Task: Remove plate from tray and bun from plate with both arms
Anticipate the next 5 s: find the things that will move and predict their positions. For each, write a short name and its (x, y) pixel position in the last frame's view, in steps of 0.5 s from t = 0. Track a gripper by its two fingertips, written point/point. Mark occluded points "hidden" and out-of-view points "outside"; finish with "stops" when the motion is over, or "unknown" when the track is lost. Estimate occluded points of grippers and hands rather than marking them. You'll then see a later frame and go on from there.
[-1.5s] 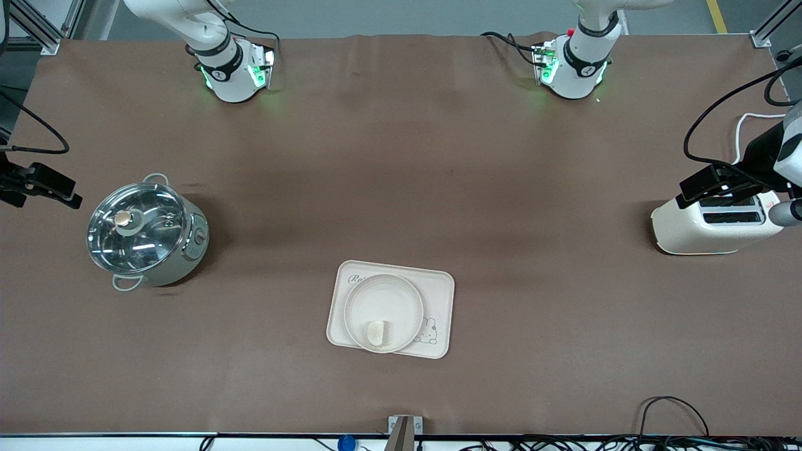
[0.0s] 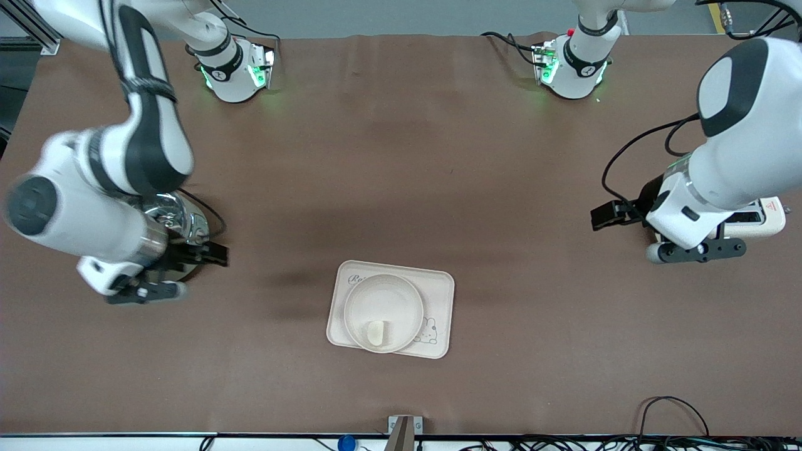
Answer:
round cream plate: (383, 313) (383, 313) (383, 313) (385, 312) (388, 308) (391, 304) (422, 231) (439, 207) stops
small white bun: (376, 332) (376, 332) (376, 332) (377, 331) (380, 328) (382, 324) (417, 248) (434, 224) stops
robot's left gripper: (596, 225)/(642, 222) (583, 232)/(629, 230) (550, 227)/(596, 228) (544, 225)/(589, 227) (543, 225)/(588, 227) (541, 224)/(586, 226) (517, 217)/(561, 217) (500, 220)/(542, 216) (479, 204)/(519, 200) (439, 198)/(475, 194) (429, 216)/(462, 215)
robot's right gripper: (182, 267)/(222, 262) (275, 300)/(306, 300) (326, 310)/(354, 312) (340, 314)/(358, 315) (353, 313)/(354, 313) (353, 305)/(355, 305) (384, 235)/(385, 234) (399, 210)/(407, 209) (340, 251)/(371, 249) (219, 286)/(258, 280) (128, 264)/(171, 260)

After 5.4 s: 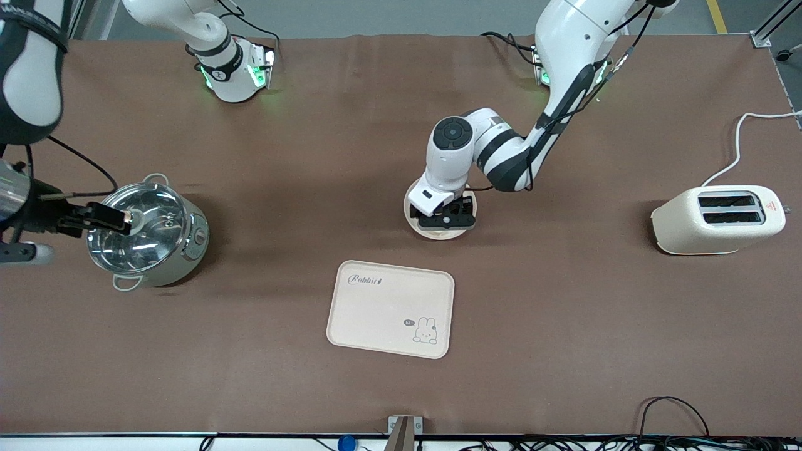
robot's left gripper: (421, 222)/(454, 221) (416, 223)/(448, 223) (417, 225)/(444, 224) (423, 225)/(438, 225) (433, 226)/(438, 226) (491, 226)/(494, 225) (583, 264)/(586, 264) (574, 298)/(577, 298) (577, 301)/(600, 300) (590, 284)/(634, 283) (577, 220)/(629, 220)
robot's right gripper: (81, 232)/(126, 230) (44, 212)/(93, 211) (22, 194)/(74, 193) (29, 177)/(83, 174) (27, 172)/(81, 170) (26, 172)/(81, 171) (25, 172)/(80, 171) (26, 171)/(81, 170) (25, 176)/(81, 175) stops

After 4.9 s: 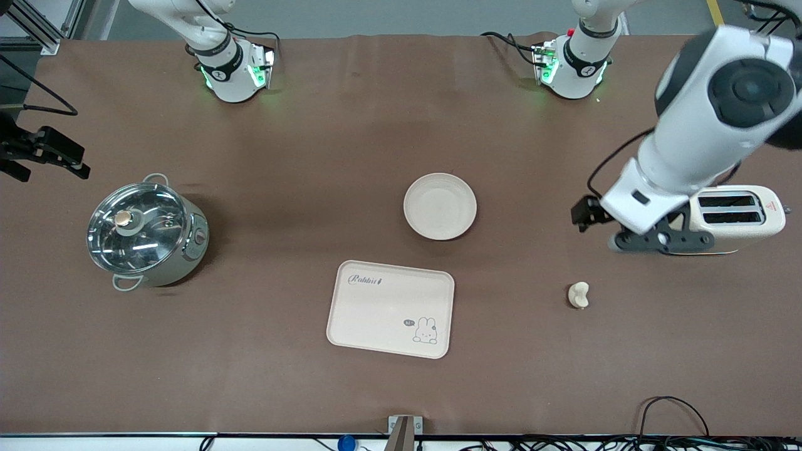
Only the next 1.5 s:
robot's left gripper: (581, 228)/(632, 228) (635, 189)/(693, 190) (708, 198)/(762, 196) (699, 201)/(753, 200)

